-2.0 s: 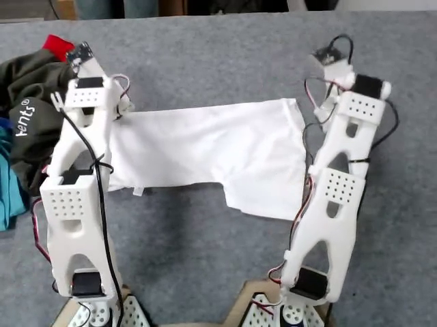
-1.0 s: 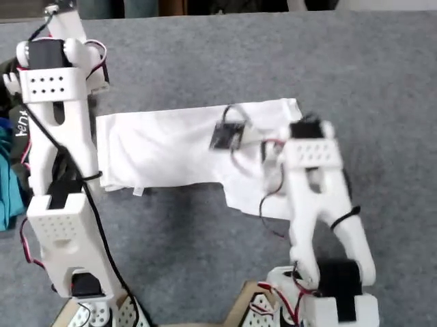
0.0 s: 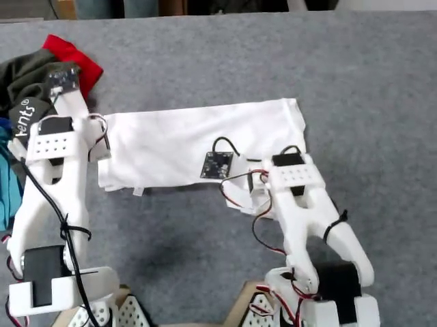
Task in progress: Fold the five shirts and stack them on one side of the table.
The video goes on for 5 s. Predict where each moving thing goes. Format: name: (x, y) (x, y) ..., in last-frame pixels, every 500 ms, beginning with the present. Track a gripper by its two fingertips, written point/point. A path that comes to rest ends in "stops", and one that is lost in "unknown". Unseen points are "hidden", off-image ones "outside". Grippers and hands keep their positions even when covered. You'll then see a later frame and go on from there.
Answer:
white shirt: (210, 153) (210, 153) (206, 149) (200, 143) stops
left gripper: (101, 159)/(87, 162) (96, 167)/(83, 171) (95, 168)/(82, 170) (98, 166)/(85, 169) (102, 166)/(89, 168) (105, 166)/(92, 169) (99, 169)/(86, 172) (89, 170)/(76, 174) (89, 170)/(76, 174) (95, 164)/(77, 170) (106, 151)/(82, 163)
right gripper: (264, 219)/(266, 200) (263, 208)/(263, 201) (264, 180)/(265, 176) (261, 144)/(262, 139) (259, 133)/(263, 123) (256, 131)/(263, 116) (248, 147)/(256, 132) (246, 138)/(253, 126) (250, 134)/(257, 123) (264, 126)/(272, 118) (296, 104)/(306, 96)

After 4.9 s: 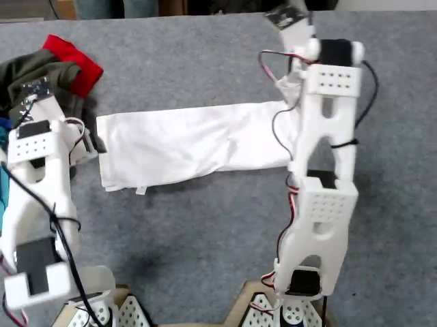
white shirt: (199, 141) (199, 141) (201, 140) (214, 138) (238, 136) (247, 135) (251, 134) stops
left gripper: (105, 151)/(79, 163) (109, 152)/(95, 159) (115, 146)/(108, 149) (153, 130)/(148, 131) (229, 121)/(224, 120) (271, 135)/(267, 134) (282, 137)/(275, 136) (260, 128)/(243, 126) (148, 96)/(127, 97) (136, 132)/(116, 133) (141, 172)/(125, 173)
right gripper: (295, 106)/(305, 97) (302, 97)/(313, 89) (346, 87)/(357, 81) (404, 80)/(417, 76) outside outside outside outside (288, 95)/(300, 87) (250, 113)/(262, 104) (256, 128)/(266, 119)

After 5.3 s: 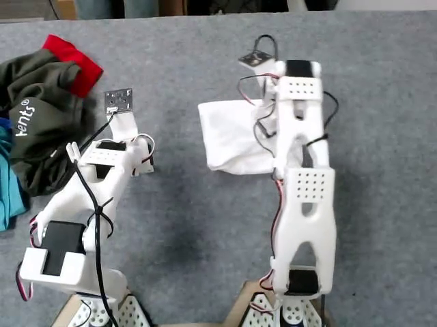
left gripper: (141, 172)/(126, 174) (141, 172)/(126, 174) (150, 166)/(134, 167) (192, 135)/(177, 135) (202, 120)/(186, 120) (206, 123)/(192, 122) (206, 124)/(193, 123) (215, 134)/(201, 131) (215, 148)/(203, 145) (216, 163)/(204, 160) (197, 169)/(184, 166)
right gripper: (268, 138)/(274, 127) (291, 146)/(297, 133) (322, 164)/(327, 148) (297, 162)/(303, 147) (301, 158)/(306, 142) (303, 165)/(308, 149) (312, 157)/(318, 143) (310, 121)/(321, 116) (305, 121)/(316, 116) (301, 121)/(311, 116) (319, 115)/(329, 111)

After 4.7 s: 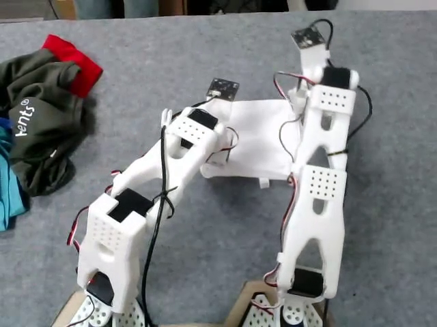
white shirt: (251, 140) (251, 140) (251, 140) (251, 140) (251, 139) (251, 139) (251, 136) (262, 124) (314, 113) (318, 117) (318, 118)
left gripper: (216, 169)/(205, 166) (184, 168)/(169, 166) (151, 168)/(134, 166) (104, 175)/(86, 175) (94, 191)/(76, 193) (95, 192)/(76, 194) (95, 192)/(76, 194) (95, 192)/(76, 194) (95, 192)/(76, 194) outside outside
right gripper: (299, 121)/(309, 116) (332, 112)/(343, 108) (364, 102)/(376, 100) (349, 121)/(362, 117) (288, 150)/(303, 145) (274, 153)/(290, 156) (282, 148)/(288, 150) (298, 131)/(304, 132) (350, 122)/(356, 123) (353, 115)/(365, 117) (350, 96)/(367, 99)

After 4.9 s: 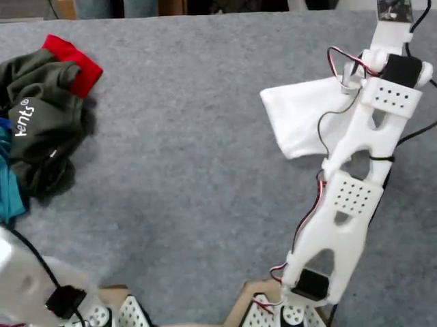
teal shirt: (7, 181) (7, 181) (6, 181) (7, 178) (38, 175) (45, 175) stops
left gripper: outside outside outside outside (172, 200)/(168, 195) (153, 187)/(144, 184) (130, 171)/(115, 172) (107, 155)/(85, 159) (85, 169)/(57, 182) (82, 176)/(69, 181) (110, 164)/(86, 168)
right gripper: (349, 97)/(366, 100) (356, 91)/(373, 94) (358, 89)/(375, 93) (358, 89)/(375, 93) (358, 89)/(375, 93) (350, 88)/(368, 92) (341, 87)/(358, 90) (332, 86)/(349, 89) stops

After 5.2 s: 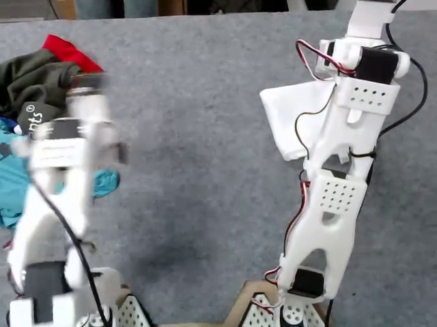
teal shirt: (45, 176) (52, 171) (90, 178) (163, 208) (170, 217) (171, 217) (193, 204) (222, 188) (239, 180) (240, 182) (240, 184)
dark green shirt: (43, 117) (45, 117) (50, 118) (59, 119) (59, 119) (59, 119) (48, 116) (34, 112) (25, 111) stops
dark blue shirt: (5, 127) (6, 128) (7, 134) (8, 142) hidden hidden hidden hidden hidden hidden hidden
left gripper: (124, 158)/(93, 162) (121, 168)/(105, 171) (144, 199)/(138, 198) (191, 241)/(176, 230) (88, 168)/(69, 174) (58, 141)/(45, 150) (41, 134)/(30, 141) (20, 127)/(12, 134) (13, 116)/(4, 124) (25, 101)/(14, 109) (33, 91)/(19, 101)
right gripper: (329, 86)/(346, 89) (322, 85)/(339, 87) (318, 83)/(335, 85) (311, 81)/(328, 83) (229, 99)/(246, 95) (166, 149)/(173, 141) (206, 153)/(211, 145) (271, 143)/(275, 137) (294, 135)/(300, 129) (257, 130)/(266, 120) (234, 127)/(246, 114)

